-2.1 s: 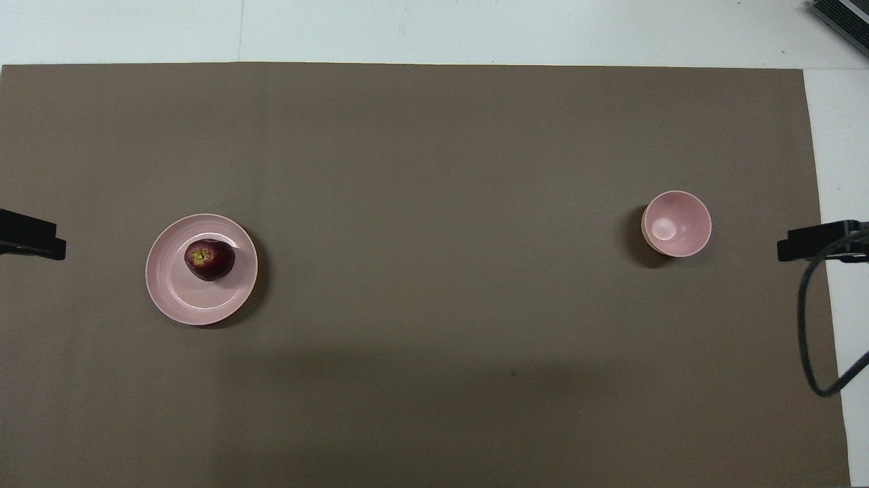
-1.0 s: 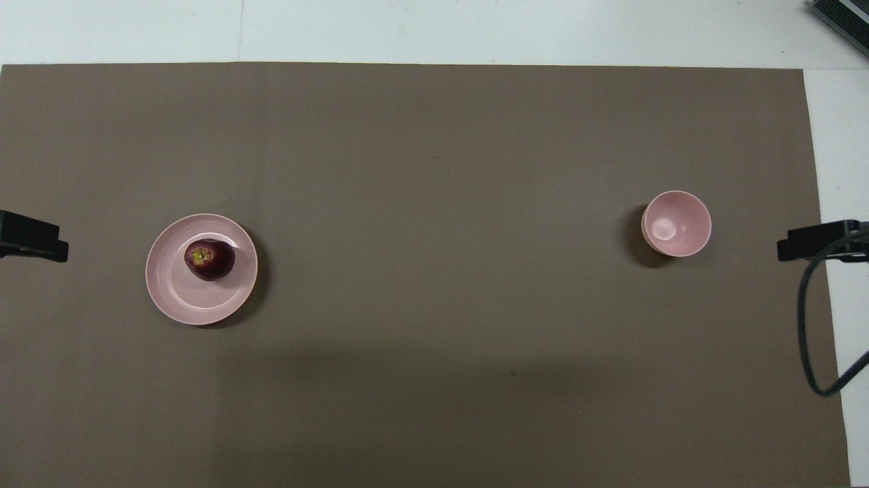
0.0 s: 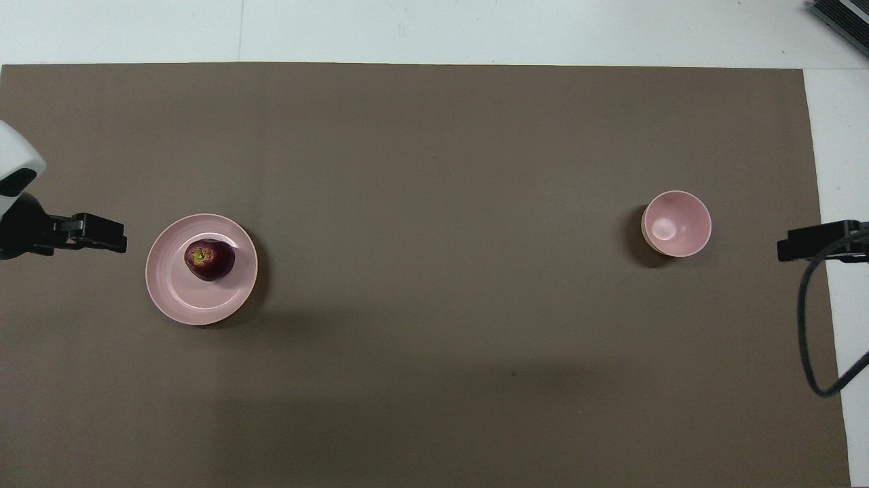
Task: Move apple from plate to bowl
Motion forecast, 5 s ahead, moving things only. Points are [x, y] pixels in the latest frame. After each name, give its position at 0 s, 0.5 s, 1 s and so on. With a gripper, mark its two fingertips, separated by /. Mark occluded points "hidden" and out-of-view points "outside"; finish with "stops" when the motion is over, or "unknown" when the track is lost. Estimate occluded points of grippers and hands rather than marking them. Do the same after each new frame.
dark red apple: [209, 259] [209, 259] [209, 259] [209, 259] [209, 260] [207, 262] [204, 259] [192, 244] [165, 216] [129, 209] [80, 236]
robot's left gripper: [118, 243]/[49, 246] [152, 240]/[90, 242] [185, 235]/[129, 236] [217, 226]/[166, 225] [226, 239]/[176, 237] [230, 254]/[180, 253] [225, 258]/[184, 257] [218, 234]/[177, 233] [198, 208]/[153, 207] [164, 196]/[112, 195] [114, 230]/[53, 231]
robot's right gripper: [866, 253]/[786, 251] [866, 253]/[786, 251] [866, 253]/[786, 251] [865, 253]/[784, 251] [866, 253]/[785, 251] outside/[792, 250] outside/[810, 249] outside/[806, 252] outside/[810, 260] outside/[816, 272] outside/[815, 275]

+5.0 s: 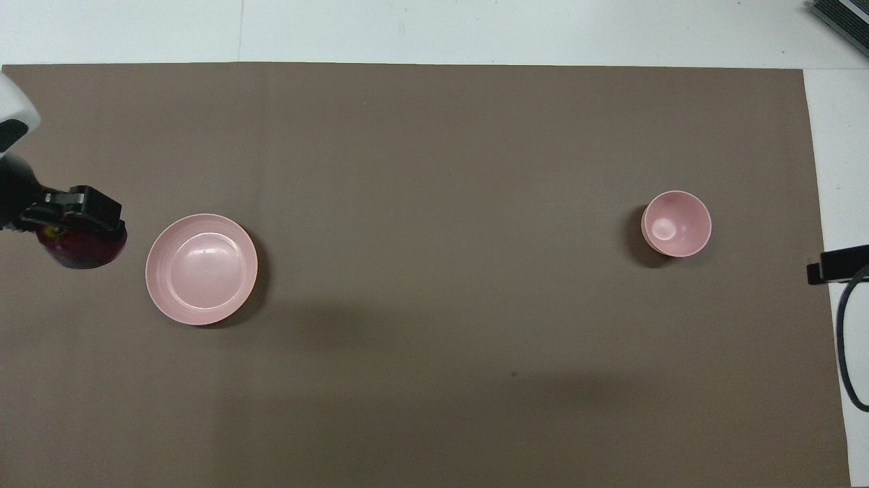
dark red apple: [82, 235] [51, 266] [75, 269] [165, 302] [228, 297] [338, 270] [431, 259] [495, 284] [538, 300] stops
robot's left gripper: [117, 228]/[57, 228] [85, 257]/[17, 262] [110, 259]/[45, 269] [194, 278]/[145, 316] [248, 269]/[211, 321] [352, 240]/[331, 297] [438, 221]/[437, 279] [499, 257]/[500, 314] [537, 269]/[544, 328] stops
robot's right gripper: outside/[815, 274] outside/[807, 298] [774, 300]/[736, 317] [692, 302]/[677, 316] [607, 304]/[607, 312] [553, 317]/[558, 314] [524, 316]/[524, 305] [530, 307]/[530, 287] stops

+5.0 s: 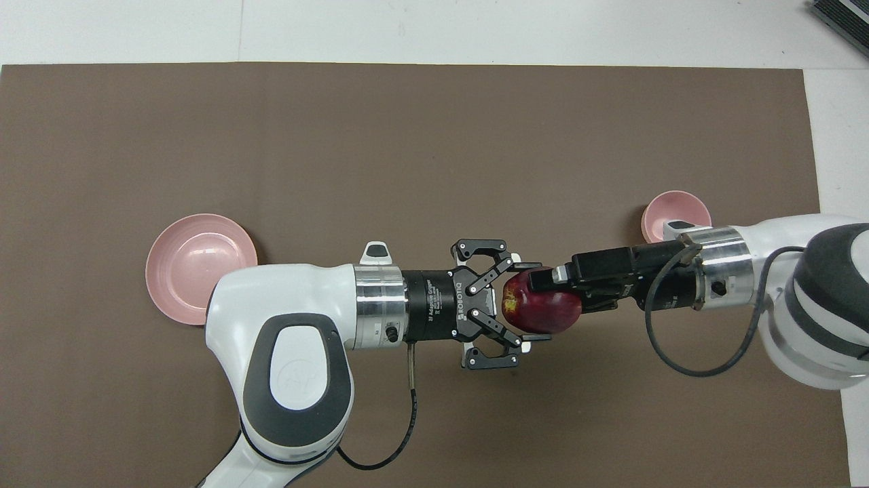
dark red apple: [542, 301] [564, 296] [609, 280] [648, 269] [667, 238] [682, 220] [685, 219] [689, 219] [686, 222] [684, 224] [677, 221]
robot's left gripper: [537, 267]/[545, 331] [492, 242]/[495, 313] [398, 224]/[381, 290] [334, 220]/[300, 271] [233, 205]/[179, 233] [110, 200]/[37, 204] [75, 204]/outside [78, 228]/outside [73, 237]/outside [62, 237]/outside [62, 237]/outside
robot's right gripper: [532, 302]/[532, 282] [557, 297]/[551, 280] [609, 279]/[587, 270] [659, 266]/[624, 267] [683, 221]/[642, 239] [688, 194]/[651, 221] [701, 196]/[665, 223] [701, 201]/[665, 228] [696, 207]/[661, 232] stops

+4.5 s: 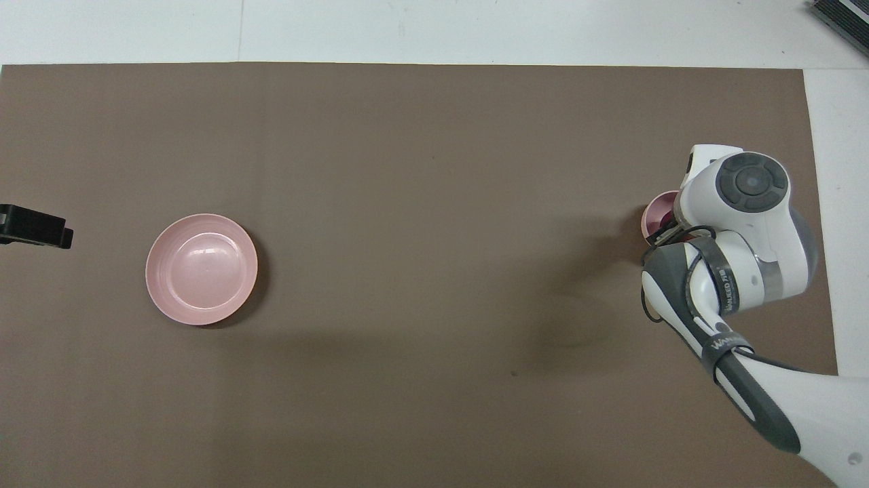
dark red apple: [684, 224] [677, 221] [669, 219] [668, 224] stops
robot's right gripper: [695, 211]/[659, 235] [698, 209]/[657, 237] [698, 209]/[656, 238] [703, 207]/[653, 228] [750, 208]/[686, 219] [867, 224]/[787, 229] outside/[822, 246] outside/[815, 260] outside/[801, 295] outside/[816, 274] outside/[809, 271]

